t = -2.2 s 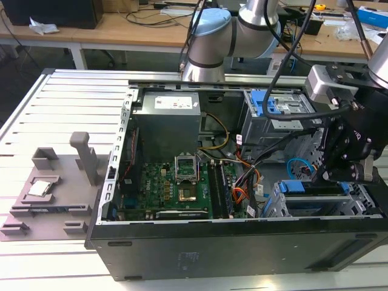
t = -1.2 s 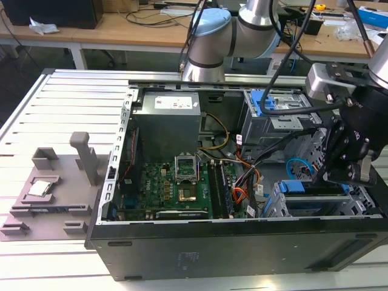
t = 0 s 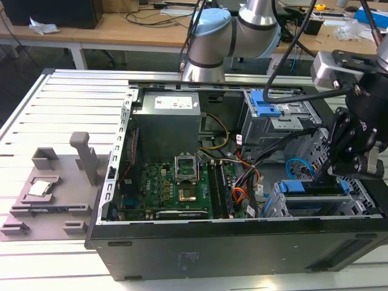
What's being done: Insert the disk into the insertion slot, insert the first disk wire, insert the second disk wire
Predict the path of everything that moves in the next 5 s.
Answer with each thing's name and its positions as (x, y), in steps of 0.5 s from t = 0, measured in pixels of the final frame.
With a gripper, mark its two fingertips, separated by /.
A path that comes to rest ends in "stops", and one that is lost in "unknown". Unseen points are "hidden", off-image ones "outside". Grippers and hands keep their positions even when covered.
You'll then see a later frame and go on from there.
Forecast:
gripper: (325, 175)/(325, 176) (326, 175)/(326, 175) (326, 175)/(326, 175) (324, 170)/(328, 181) (322, 169)/(325, 180) (320, 171)/(325, 182) (317, 173)/(324, 184) (316, 174)/(322, 185) (314, 174)/(320, 185) stops

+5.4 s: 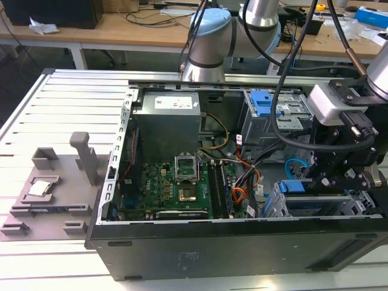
gripper: (312, 174)/(318, 184) (314, 177)/(316, 180) (314, 177)/(316, 180) (315, 177)/(317, 180) (315, 177)/(317, 180) (316, 178)/(317, 181) (315, 178)/(317, 181) (315, 175)/(319, 182) (320, 166)/(324, 173) (325, 163)/(325, 163) (326, 161)/(326, 162)

